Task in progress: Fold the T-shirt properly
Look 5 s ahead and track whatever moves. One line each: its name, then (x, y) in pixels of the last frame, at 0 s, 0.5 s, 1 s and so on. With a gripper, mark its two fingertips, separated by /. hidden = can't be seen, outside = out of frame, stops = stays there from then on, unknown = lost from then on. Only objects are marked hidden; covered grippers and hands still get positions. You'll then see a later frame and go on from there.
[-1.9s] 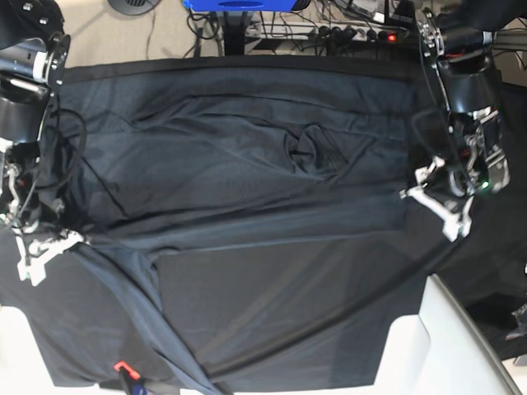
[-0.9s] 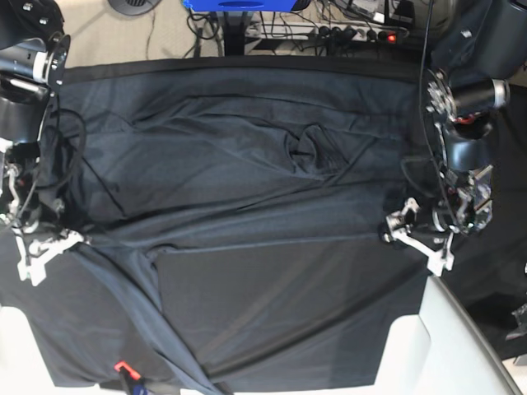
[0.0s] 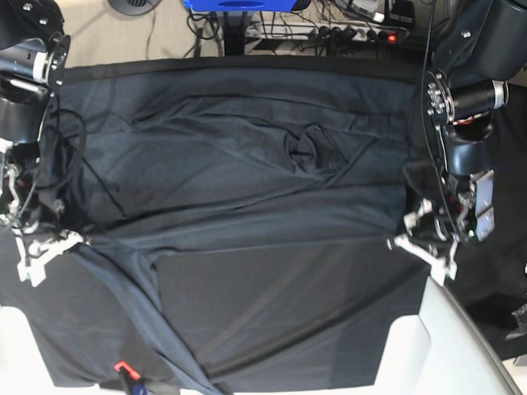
dark blue long-sleeved T-shirt: (212, 174) (214, 183) (214, 184) (214, 181) (214, 179) (214, 178) (211, 173) (209, 168) (207, 162) (206, 157) (205, 154)
robot's left gripper: (403, 244)/(403, 245) (411, 274)/(410, 274) (412, 278)/(411, 278) (411, 265)/(410, 265) (413, 267)/(412, 267) (409, 256)/(408, 256) (408, 235)/(407, 235) (412, 220)/(411, 220) (416, 209)/(415, 209) (416, 190)/(415, 190) (415, 180)/(415, 180)
robot's right gripper: (75, 251)/(74, 251) (66, 272)/(65, 272) (67, 276)/(66, 276) (85, 261)/(83, 261) (82, 270)/(81, 270) (89, 265)/(88, 266) (92, 252)/(91, 253) (64, 234)/(63, 234) (65, 210)/(64, 210) (74, 180)/(73, 180) (73, 171)/(72, 171)

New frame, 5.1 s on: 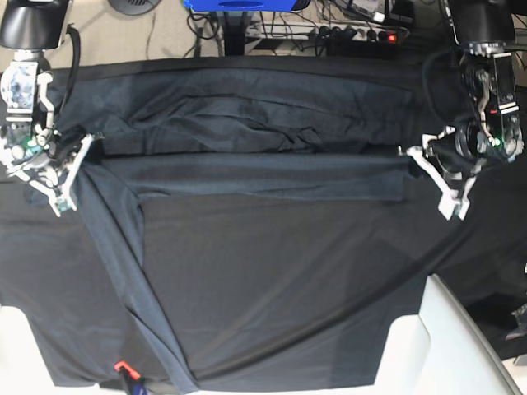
robot's left gripper: (415, 175)/(414, 175) (420, 171)/(419, 171) (420, 169)/(419, 169) (406, 160)/(405, 160) (408, 160)/(407, 160) (406, 160)/(405, 160) (406, 160)/(405, 160) (430, 170)/(385, 166) (501, 115)/(462, 119) (504, 91)/(466, 96) (483, 107)/(444, 109)
robot's right gripper: (73, 170)/(72, 170) (63, 169)/(62, 170) (63, 163)/(62, 163) (62, 160)/(61, 161) (64, 158)/(59, 159) (41, 185)/(16, 184) (43, 185)/(43, 185) (43, 197)/(42, 197) (100, 242)/(71, 242) (101, 244)/(100, 244) (103, 213)/(102, 213)

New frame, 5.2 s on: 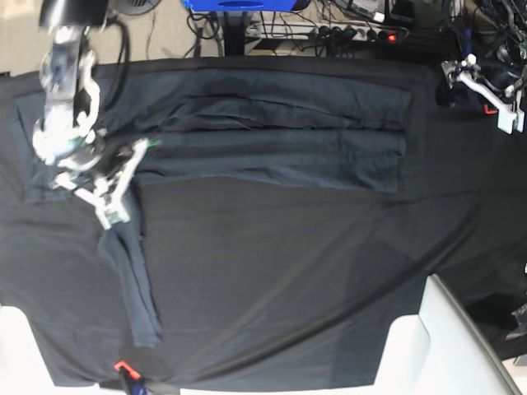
dark blue long-sleeved T-shirt: (202, 142) (202, 140) (203, 139) (203, 138) (203, 138) (203, 138) (203, 137) (205, 134) stops
robot's left gripper: (481, 105)/(442, 108) (479, 105)/(441, 109) (476, 99)/(439, 104) (478, 99)/(442, 104) (478, 91)/(442, 96) (478, 92)/(441, 97) (479, 92)/(442, 97) (478, 94)/(442, 99) (478, 94)/(441, 99) (474, 87)/(438, 93) (481, 92)/(445, 98)
robot's right gripper: (129, 188)/(128, 188) (178, 145)/(177, 146) (189, 125)/(188, 125) (195, 179)/(159, 196) (157, 273)/(127, 273) (157, 261)/(132, 256) (145, 246)/(144, 246) (205, 195)/(205, 196) (307, 123)/(306, 124) (341, 114)/(341, 115) (344, 116)/(344, 117)

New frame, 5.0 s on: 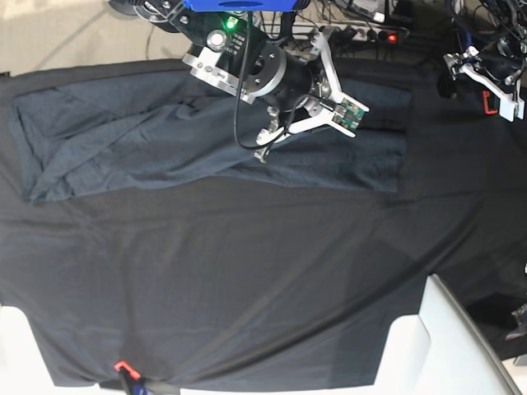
robot's left gripper: (481, 92)/(445, 98) outside/(520, 106) outside outside/(523, 96) outside/(499, 90) outside/(501, 94) outside/(502, 95) (522, 92)/(486, 100) stops
robot's right gripper: (344, 116)/(344, 117) (367, 108)/(367, 109) (375, 115)/(375, 116) (373, 110)/(372, 111) (349, 144)/(349, 145) (354, 122)/(330, 158) (189, 235)/(147, 245) (65, 184)/(53, 176) (68, 188)/(47, 174) (56, 172)/(52, 169) (61, 189)/(29, 168)

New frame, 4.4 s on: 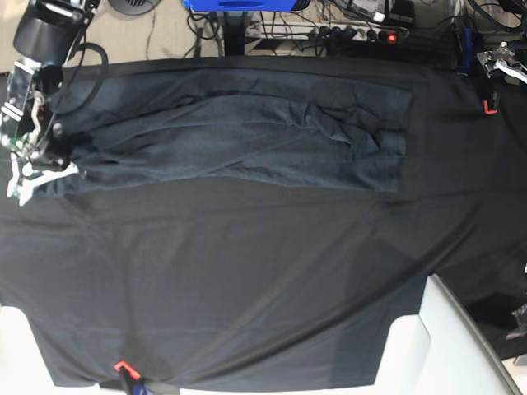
dark blue long-sleeved T-shirt: (211, 130) (212, 130) (212, 131) (212, 131) (212, 131) (215, 131) (220, 131) (225, 131) (221, 131) (213, 131) (206, 132)
robot's left gripper: (524, 91)/(487, 98) (523, 92)/(486, 99) (461, 149)/(426, 151) (417, 143)/(388, 150) (390, 147)/(357, 147) (362, 144)/(355, 144) (427, 149)/(424, 149) (374, 150)/(370, 149) (303, 151)/(299, 150) (256, 147)/(252, 146) (249, 153)/(245, 152)
robot's right gripper: (58, 173)/(54, 170) (67, 179)/(39, 161) (44, 195)/(9, 174) (47, 178)/(13, 158) (47, 179)/(13, 159) (48, 179)/(14, 158) (48, 179)/(14, 158) (48, 179)/(14, 158) (48, 179)/(14, 158) (48, 179)/(14, 159) (50, 174)/(17, 154)

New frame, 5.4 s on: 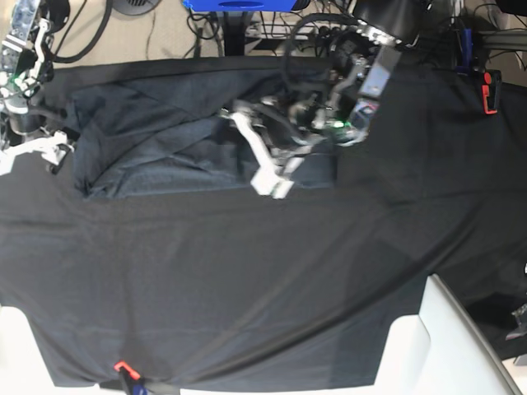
robot's left gripper: (242, 151)/(218, 143) (182, 143)/(158, 124) (230, 150)/(230, 150) (254, 147)/(253, 147) (397, 150)/(397, 150) (502, 112)/(502, 112) (474, 109)/(474, 109) (468, 97)/(468, 97) (468, 96)/(467, 96) (468, 96)/(468, 96) (465, 102)/(465, 102)
robot's right gripper: (50, 175)/(17, 154) (50, 178)/(16, 158) (50, 178)/(16, 158) (50, 178)/(16, 158) (155, 133)/(120, 140) (211, 112)/(180, 125) (240, 143)/(227, 149) (240, 144)/(240, 144) (220, 164)/(220, 164) (185, 200)/(185, 200) (229, 156)/(229, 157)

